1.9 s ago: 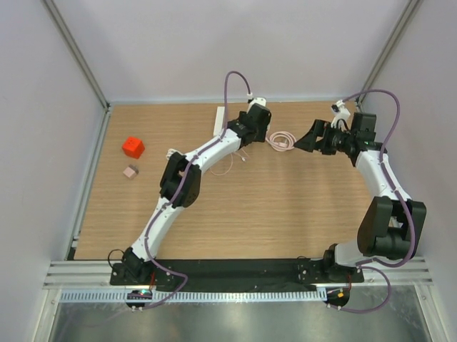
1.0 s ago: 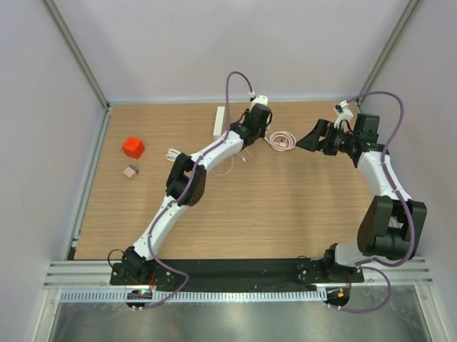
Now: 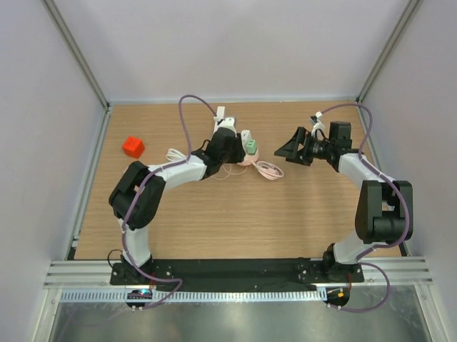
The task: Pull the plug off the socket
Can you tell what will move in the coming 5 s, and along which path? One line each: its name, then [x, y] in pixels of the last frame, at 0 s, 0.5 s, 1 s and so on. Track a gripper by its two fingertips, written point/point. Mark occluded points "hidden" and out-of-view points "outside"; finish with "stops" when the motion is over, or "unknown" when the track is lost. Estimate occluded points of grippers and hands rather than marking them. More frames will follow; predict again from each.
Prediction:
round pink socket: [247, 156] [253, 168] [258, 169] [257, 169] [253, 166] [251, 163] [250, 161] [252, 160] [256, 159] [279, 157] [284, 158]
white cube plug: hidden [244, 161] [249, 164] [249, 164] [247, 163] [246, 161] [245, 160] [248, 161] [252, 161] [258, 155] [259, 166]
pink plug with thin cable: hidden hidden [246, 158] [245, 158] [242, 156] [239, 155] [237, 155] [240, 157] [244, 158] [269, 156] [272, 156]
white USB charger plug: [246, 137] [250, 150] [256, 151] [256, 150] [250, 147] [246, 145] [243, 143] [245, 145] [248, 146] [273, 144] [277, 144]
green plug: [251, 147] [256, 160] [262, 162] [262, 161] [258, 156] [255, 153] [252, 150] [255, 151] [259, 151] [281, 149] [285, 150]
robot's left gripper: [238, 153]/[244, 153] [242, 168]/[248, 168] [247, 170]/[254, 170] [248, 169]/[255, 169] [245, 167]/[252, 165] [243, 165]/[249, 163] [243, 164]/[249, 161] [246, 163]/[252, 160] [251, 168]/[257, 164] [253, 160]/[258, 157] [258, 170]/[264, 170]
robot's right gripper: [276, 153]/[286, 159] [275, 163]/[288, 167] [270, 172]/[281, 177] [262, 175]/[272, 182] [257, 167]/[265, 172] [255, 165]/[262, 170] [254, 161]/[260, 167] [257, 160]/[262, 164] [263, 161]/[270, 162] [282, 157]/[289, 159] [290, 160]/[296, 162]

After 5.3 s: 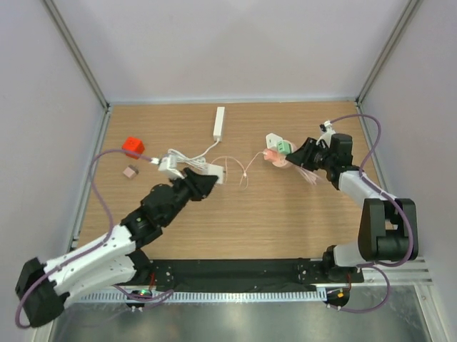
white cube plug: [215, 174] [153, 187] [147, 173] [144, 169] [142, 167] stops
robot's left gripper: [210, 176]/[216, 175] [152, 190]/[156, 185] [146, 175]/[149, 169] [138, 175]/[145, 161] [139, 168]/[149, 150] [215, 167]/[229, 160] [245, 161]/[264, 158] [253, 158]/[274, 156] [256, 155]/[272, 152] [259, 150]/[272, 146] [263, 149]/[274, 145]

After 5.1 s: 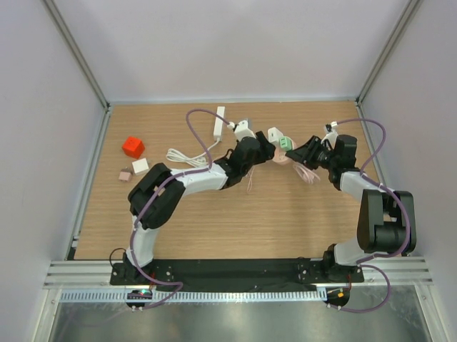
round pink socket: [283, 151] [284, 151] [280, 151] [279, 152] [288, 151] [293, 148] [291, 146] stops
pink plug with thin cable: hidden hidden hidden [265, 153] hidden [231, 164] hidden hidden hidden [143, 177] [140, 180]
white USB charger plug: [275, 135] [276, 135] [272, 137] [270, 139] [280, 137] [287, 134] [285, 132] stops
green plug: [286, 143] [286, 143] [283, 145] [281, 147] [290, 145] [297, 142] [295, 141] stops
robot's left gripper: [263, 149]/[274, 146] [269, 149]/[274, 147] [262, 155]/[267, 153] [262, 159]/[267, 156] [254, 162]/[261, 162] [203, 167]/[210, 166] [137, 169]/[144, 165] [110, 166]/[117, 163] [142, 173]/[148, 171] [137, 180]/[152, 173] [127, 162]/[146, 153]
robot's right gripper: [286, 154]/[291, 157] [287, 154]/[291, 157] [285, 157]/[290, 159] [284, 157]/[289, 159] [299, 154]/[305, 157] [299, 152]/[303, 155] [297, 150]/[301, 152] stops

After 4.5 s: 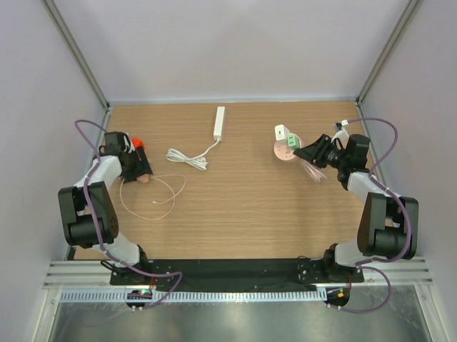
round pink socket: [288, 147] [287, 147] [274, 152] [264, 159] [265, 160] [265, 160] [260, 158] [262, 160] [262, 160] stops
white USB charger plug: [282, 133] [281, 133] [266, 139] [254, 150] [254, 151] [254, 152] [249, 152] [251, 155] [250, 155] stops
green plug: [293, 142] [293, 142] [279, 146] [268, 155] [267, 156] [267, 157] [262, 156] stops
robot's left gripper: [137, 179]/[152, 173] [128, 160]/[147, 152] [202, 161]/[215, 154] [240, 151]/[256, 140] [250, 152]/[264, 143] [253, 150]/[259, 147] [249, 148]/[255, 145] [249, 152]/[255, 148] [249, 153]/[254, 148] [247, 152]/[253, 147] [244, 151]/[250, 146]
robot's right gripper: [295, 152]/[299, 154] [295, 152]/[298, 154] [283, 156]/[286, 158] [273, 162]/[277, 162] [272, 162]/[277, 161] [272, 164]/[277, 163] [265, 163]/[274, 160] [259, 169]/[269, 164] [257, 169]/[267, 164] [258, 169]/[267, 162] [258, 168]/[265, 161]

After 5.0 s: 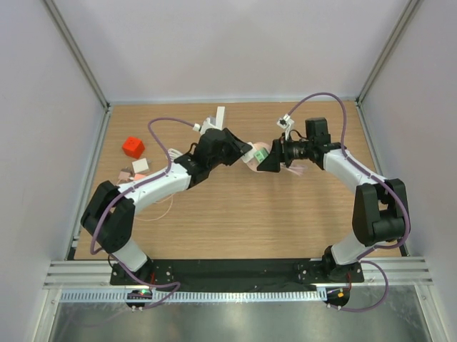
round pink socket: [259, 157] [258, 156] [258, 156] [256, 156] [256, 158] [272, 152] [284, 148] [280, 150] [278, 151] stops
white USB charger plug: [248, 153] [246, 151] [246, 151] [244, 152] [242, 155] [234, 157] [195, 163] [149, 170] [140, 172] stops
green plug: [261, 155] [260, 154] [260, 154] [258, 154] [257, 156] [272, 150] [284, 145] [281, 147] [279, 148] stops
robot's left gripper: [244, 151]/[250, 146] [243, 149]/[248, 144] [243, 148]/[248, 143] [241, 150]/[245, 145] [239, 152]/[243, 147] [232, 153]/[238, 149] [206, 161]/[212, 157] [138, 175]/[141, 167] [136, 170]/[137, 163] [124, 169]/[129, 150] [135, 165]/[141, 148]
robot's right gripper: [258, 168]/[265, 161] [260, 167]/[267, 161] [262, 165]/[266, 162] [262, 163]/[266, 161] [262, 160]/[266, 158] [266, 159]/[271, 156] [286, 156]/[292, 155] [282, 157]/[288, 157] [281, 159]/[286, 159] stops

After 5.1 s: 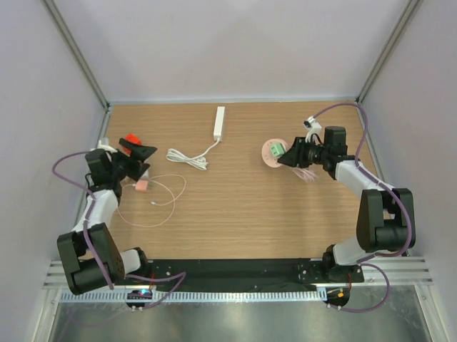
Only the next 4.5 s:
round pink socket: [275, 153] [273, 154] [273, 154] [274, 154] [272, 154] [270, 152] [277, 150] [284, 148] [282, 149] [280, 149]
green plug: [277, 150] [276, 151] [276, 151] [276, 151] [274, 151] [267, 149] [252, 153] [237, 158] [172, 163] [140, 169]
robot's left gripper: [150, 164]/[156, 148] [206, 159]/[215, 148] [253, 156]/[267, 147] [266, 158]/[281, 150] [272, 153]/[277, 150] [265, 151]/[270, 148] [257, 154]/[261, 150] [239, 158]/[244, 156] [171, 166]/[174, 162] [133, 171]/[135, 166]
robot's right gripper: [279, 160]/[284, 160] [278, 161]/[283, 161] [278, 162]/[282, 161] [277, 162]/[281, 161] [277, 162]/[282, 162] [273, 159]/[278, 158] [284, 156]/[290, 156] [286, 156]/[292, 156] [284, 157]/[289, 157] [284, 157]/[289, 157]

